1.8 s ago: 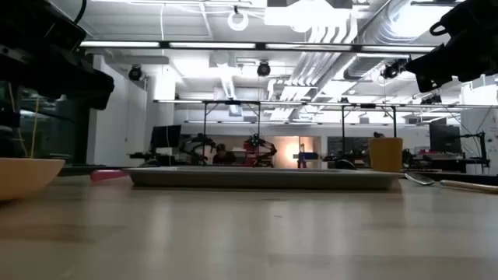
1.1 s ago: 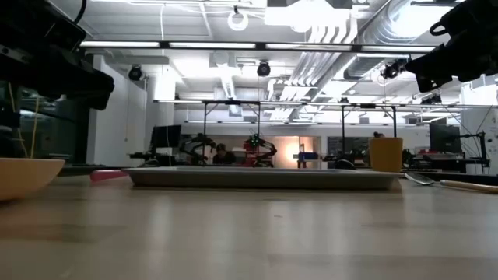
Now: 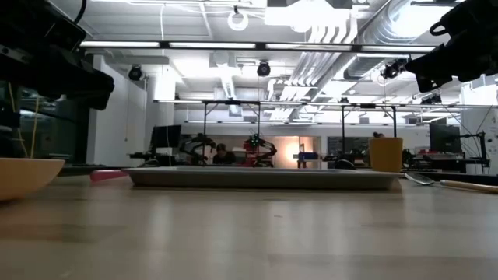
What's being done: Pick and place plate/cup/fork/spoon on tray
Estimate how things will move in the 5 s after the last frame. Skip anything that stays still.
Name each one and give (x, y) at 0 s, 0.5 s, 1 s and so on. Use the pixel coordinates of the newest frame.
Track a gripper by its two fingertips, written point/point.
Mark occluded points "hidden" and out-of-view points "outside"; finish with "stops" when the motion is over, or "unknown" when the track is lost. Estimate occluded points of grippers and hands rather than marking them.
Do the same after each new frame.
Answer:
orange plate: (22, 177) (22, 177) (22, 177) (22, 177) (22, 177) (22, 177) (22, 177) (22, 177) (28, 167) (235, 67) (271, 123)
robot's left gripper: (110, 88)/(109, 88) (110, 88)/(109, 88) (110, 88)/(109, 88) (110, 88)/(109, 88) (114, 67)/(113, 67) outside (130, 96)/(90, 74) (91, 173)/(32, 163) (36, 184)/(32, 183) (235, 45)/(235, 45) (234, 125)/(234, 125)

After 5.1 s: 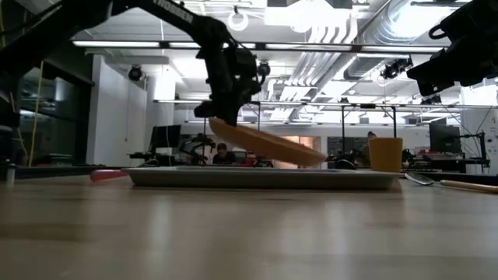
orange plate: (267, 143) (260, 153) (253, 163) (251, 166) stops
orange cup: (386, 156) (386, 156) (386, 156) (386, 156) (386, 156) (386, 156) (386, 156) (387, 156) (388, 156) (365, 133) (328, 136)
robot's left gripper: (232, 134)/(232, 134) (222, 161)/(222, 160) (222, 162)/(226, 161) (267, 90)/(273, 80) (307, 6)/outside (303, 4)/outside outside outside outside outside outside
robot's right gripper: (408, 77)/(408, 77) (408, 77)/(408, 77) (408, 77)/(408, 77) (408, 77)/(408, 77) (398, 56)/(398, 56) (391, 19)/(391, 19) (381, 96)/(388, 99) (397, 128)/(422, 130) (400, 145)/(418, 145) (386, 125)/(387, 125) (328, 128)/(328, 128)

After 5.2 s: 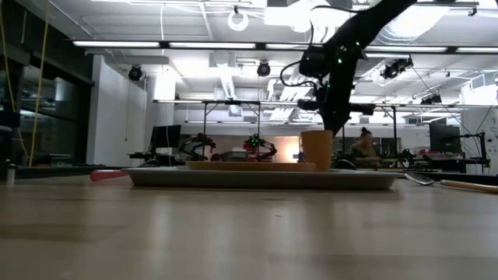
orange plate: (251, 166) (251, 166) (251, 166) (251, 166) (251, 166) (251, 166) (251, 166) (281, 167) (321, 168) stops
orange cup: (317, 151) (317, 154) (318, 155) (318, 155) (318, 155) (318, 155) (318, 155) (340, 154) (369, 154) stops
pink-handled fork: (116, 174) (116, 174) (116, 174) (116, 174) (116, 174) (116, 174) (115, 174) (130, 128) (165, 57) (212, 21) (238, 6)
wooden-handled spoon: (456, 184) (456, 184) (456, 184) (456, 184) (456, 184) (456, 184) (456, 184) (467, 184) (482, 184) stops
grey tray: (262, 178) (262, 178) (262, 178) (262, 178) (262, 178) (262, 178) (262, 178) (296, 179) (341, 180) stops
robot's left gripper: outside outside outside outside (144, 75)/(152, 72) (100, 155)/(112, 155) (104, 176)/(116, 176) (118, 156)/(119, 156) (153, 56)/(153, 56) outside (238, 2)/(238, 1)
robot's right gripper: (328, 141)/(328, 141) (329, 146)/(329, 146) (323, 141)/(336, 142) (344, 99)/(360, 102) (357, 104)/(374, 111) (356, 104)/(373, 111) (356, 104)/(373, 111) (348, 91)/(363, 101) (324, 46)/(332, 64) (288, 11)/(290, 34) outside/(255, 19)

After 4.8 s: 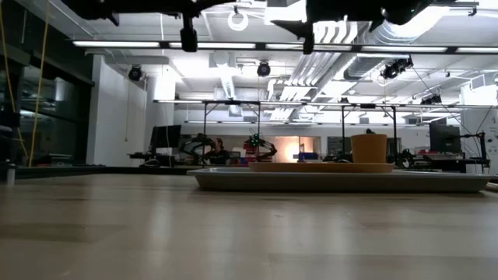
pink-handled fork: (236, 2) (242, 12) (240, 11) (237, 39) (234, 68) (231, 96) (219, 149) (216, 166) (216, 170) stops
robot's left gripper: outside (237, 10)/(237, 10) (236, 9)/(236, 9) (237, 8)/(237, 7) (226, 18)/(225, 0) outside stops
robot's right gripper: outside/(268, 20) (249, 6)/(252, 23) (257, 12)/(258, 21) (258, 15)/(258, 16) (284, 24)/(284, 24) (237, 92)/(237, 92) (216, 143)/(216, 143) (215, 161)/(215, 161) (218, 165)/(218, 166) (219, 173)/(224, 176) (215, 165)/(226, 172)

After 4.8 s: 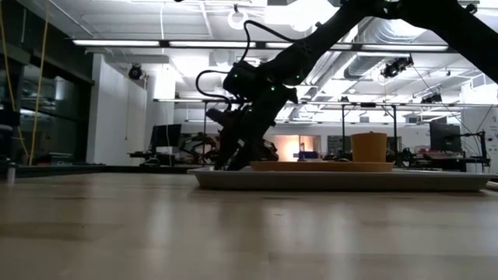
orange plate: (321, 168) (321, 168) (321, 168) (321, 168) (316, 168) (308, 168) (287, 167) stops
orange cup: (369, 154) (369, 154) (369, 154) (369, 154) (366, 154) (360, 154) (342, 154) stops
pink-handled fork: (216, 170) (216, 170) (216, 170) (216, 170) (211, 170) (205, 170) (190, 170) stops
wooden-handled spoon: (482, 184) (482, 184) (482, 184) (482, 184) (482, 184) (482, 184) (482, 184) (482, 184) (482, 184) (475, 165) (463, 133)
grey tray: (341, 180) (341, 180) (341, 180) (341, 180) (334, 180) (324, 180) (297, 180) stops
robot's right gripper: (216, 170)/(225, 176) (211, 142)/(220, 150) (312, 110)/(319, 114) (432, 121)/(445, 121) (459, 168)/(460, 168) (440, 179)/(441, 179) (441, 147)/(442, 147) (443, 163)/(466, 158) (447, 181)/(468, 174) (463, 182)/(464, 181) (431, 134)/(431, 134)

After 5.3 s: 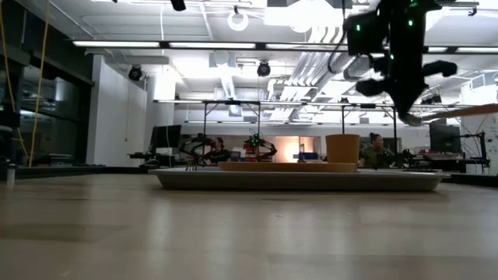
wooden-handled spoon: (456, 114) (399, 94) (370, 79) (359, 67) (348, 56) (327, 42) (286, 23) (253, 18) (234, 26) (216, 33) (203, 87)
robot's left gripper: outside outside outside outside outside outside outside outside outside outside (190, 61)/(190, 61)
robot's right gripper: (403, 117)/(403, 117) (369, 87)/(369, 87) (322, 30)/(322, 30) (321, 23)/(321, 23) (321, 17)/(321, 17) (312, 13)/(312, 13) outside outside outside outside (290, 26)/(297, 43)

